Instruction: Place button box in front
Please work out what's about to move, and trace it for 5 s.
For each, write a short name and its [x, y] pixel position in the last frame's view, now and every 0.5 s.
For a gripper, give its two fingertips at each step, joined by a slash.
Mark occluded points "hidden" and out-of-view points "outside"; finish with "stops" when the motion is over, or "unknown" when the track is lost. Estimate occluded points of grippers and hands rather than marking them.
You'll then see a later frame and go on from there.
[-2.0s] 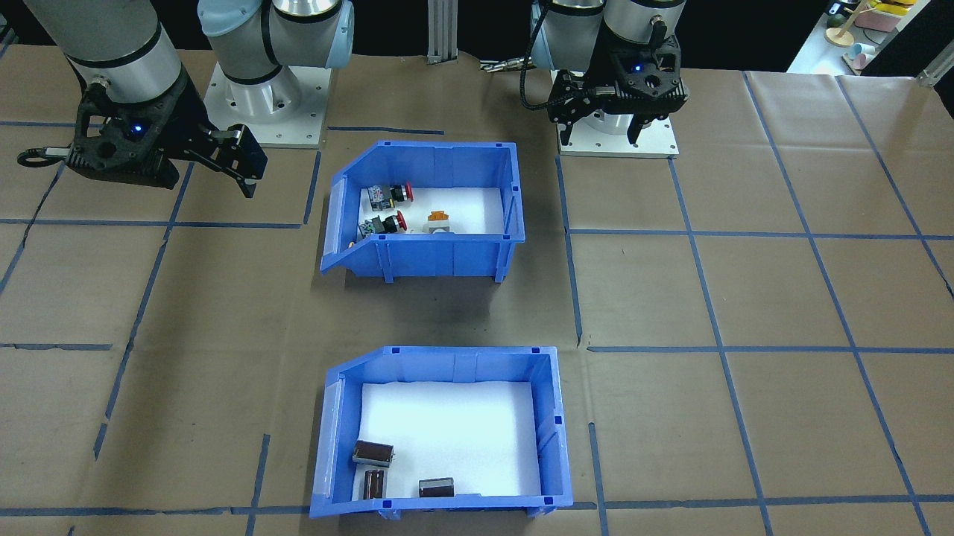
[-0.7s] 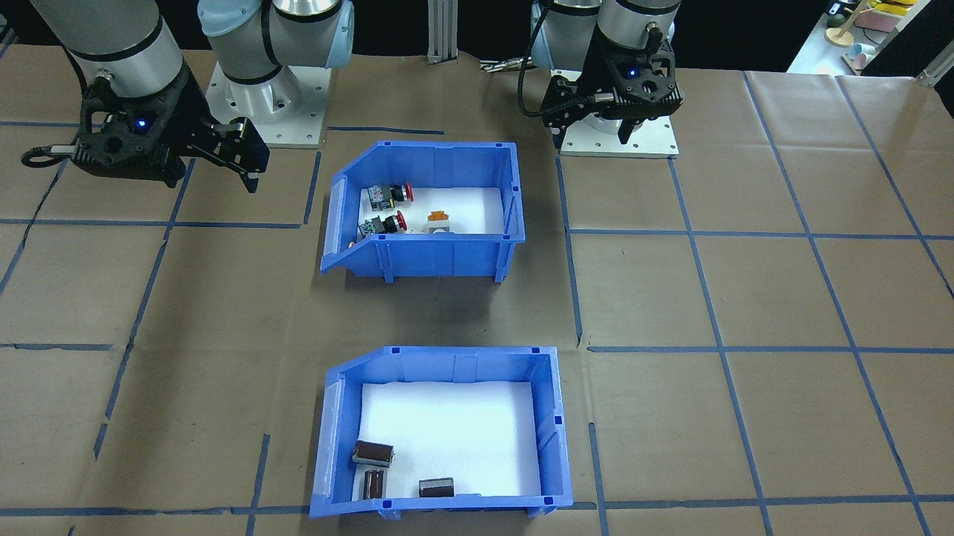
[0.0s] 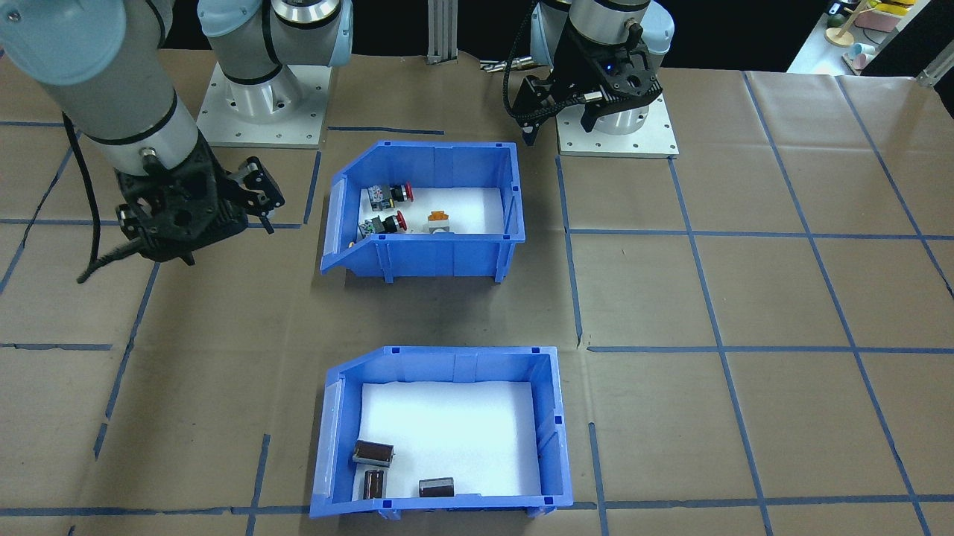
blue bin with push buttons: [425, 210] [425, 210] [425, 210] [425, 210] [425, 210] [425, 210] [425, 209] [426, 208] [435, 226] [457, 269] [444, 316]
blue bin with black capacitors: [443, 430] [443, 430] [443, 430] [443, 430] [441, 429] [440, 428] [400, 433] [299, 446] [206, 428] [125, 367] [104, 340]
left gripper: [270, 232]/[274, 222] [340, 288]/[343, 278] [410, 343]/[413, 333] [467, 387]/[468, 378] [467, 387]/[469, 378] [468, 387]/[469, 378] [427, 389]/[429, 380] [322, 396]/[326, 385] [214, 372]/[219, 360] [100, 308]/[107, 297] [73, 281]/[80, 271]
right gripper: [529, 143]/[587, 130] [512, 135]/[551, 124] [494, 127]/[514, 119] [479, 122]/[483, 116] [473, 130]/[477, 123] [467, 137]/[470, 130] [458, 145]/[461, 138] [443, 155]/[446, 147] [441, 177]/[444, 168] [454, 214]/[457, 205] [446, 258]/[450, 249]

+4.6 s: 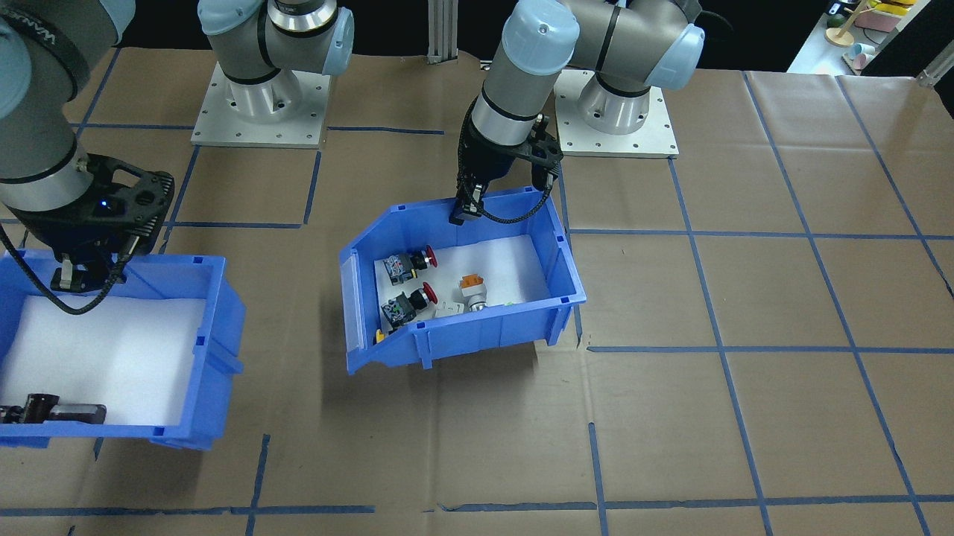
blue bin with push buttons: [462, 280] [438, 328] [414, 377] [397, 415] [406, 412] stops
blue bin with black capacitors: [104, 351] [104, 337] [104, 322] [105, 309] [108, 302] [137, 277] [165, 253] [202, 232] [257, 222] [313, 212] [350, 224]
left gripper: [72, 292]/[79, 281] [73, 277]/[80, 267] [75, 263]/[81, 253] [77, 251]/[82, 240] [82, 245]/[88, 235] [116, 222]/[120, 212] [150, 199]/[153, 189] [193, 179]/[196, 170] [261, 170]/[264, 161] [329, 161]/[330, 152] [367, 175]/[369, 166]
right gripper: [458, 223]/[461, 214] [443, 270]/[446, 261] [428, 316]/[432, 307] [416, 352]/[421, 343] [422, 346]/[426, 337] [459, 301]/[459, 291] [496, 255]/[493, 245] [529, 210]/[533, 202] [549, 167]/[590, 168] [569, 125]/[645, 134] [569, 127]/[646, 136]

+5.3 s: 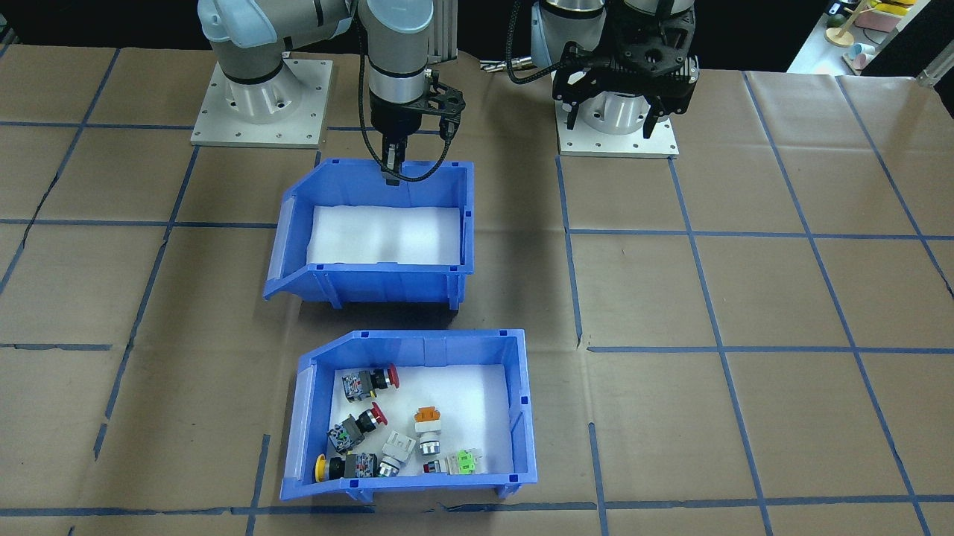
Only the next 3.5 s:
left gripper: [392, 185]/[394, 176] [404, 183]/[404, 173] [359, 179]/[357, 169] [306, 174]/[302, 165] [252, 169]/[247, 160] [242, 180]/[239, 170] [242, 194]/[243, 184] [243, 209]/[248, 198]

